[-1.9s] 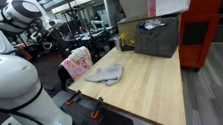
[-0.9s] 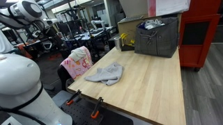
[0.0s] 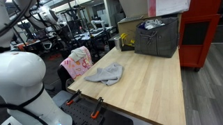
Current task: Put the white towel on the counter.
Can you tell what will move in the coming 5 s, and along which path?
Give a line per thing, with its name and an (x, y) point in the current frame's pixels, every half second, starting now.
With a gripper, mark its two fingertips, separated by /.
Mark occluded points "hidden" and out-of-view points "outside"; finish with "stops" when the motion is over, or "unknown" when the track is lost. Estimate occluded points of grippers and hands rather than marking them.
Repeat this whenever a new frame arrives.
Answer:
white towel: (78, 54) (78, 54) (78, 54) (78, 54) (78, 54) (77, 54) (76, 53) (70, 52) (71, 56) (72, 59) (72, 59)
gripper: (72, 45)/(68, 44) (72, 46)/(68, 45) (72, 47)/(69, 46) (74, 49)/(71, 48) (79, 51)/(75, 51) (77, 52)/(76, 52) (75, 50)/(74, 50) (71, 47)/(71, 47) (61, 50)/(61, 50) (60, 53)/(59, 53) (69, 50)/(65, 50)

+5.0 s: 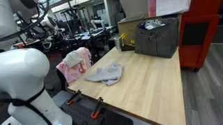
white towel: (72, 59) (72, 59) (72, 59) (72, 59) (73, 58) (76, 59) (82, 63) (87, 65) (90, 64) (94, 61) (97, 57)
gripper: (69, 50)/(65, 50) (72, 53)/(68, 53) (72, 55)/(70, 55) (70, 54)/(70, 54) (69, 53)/(69, 53) (73, 54)/(73, 54) (80, 55)/(80, 55) (83, 57)/(83, 57) (87, 55)/(88, 54) (92, 49)/(92, 49) (93, 43)/(93, 43)

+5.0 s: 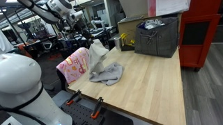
white towel: (97, 57) (100, 47) (102, 53) (104, 60) (106, 67) stops
gripper: (93, 43)/(93, 43) (95, 34)/(95, 34) (95, 34)/(95, 34) (95, 34)/(95, 34) (88, 38)/(87, 39) (66, 48)/(62, 48) (64, 46)/(58, 47) (69, 43)/(59, 47) (67, 46)/(56, 50) (61, 50)/(49, 52) (60, 50)/(49, 52)

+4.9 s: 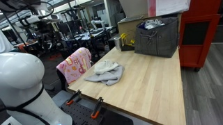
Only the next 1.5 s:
gripper: (59, 50)/(48, 52) (72, 49)/(62, 51) (89, 52)/(80, 52) (96, 56)/(88, 55)

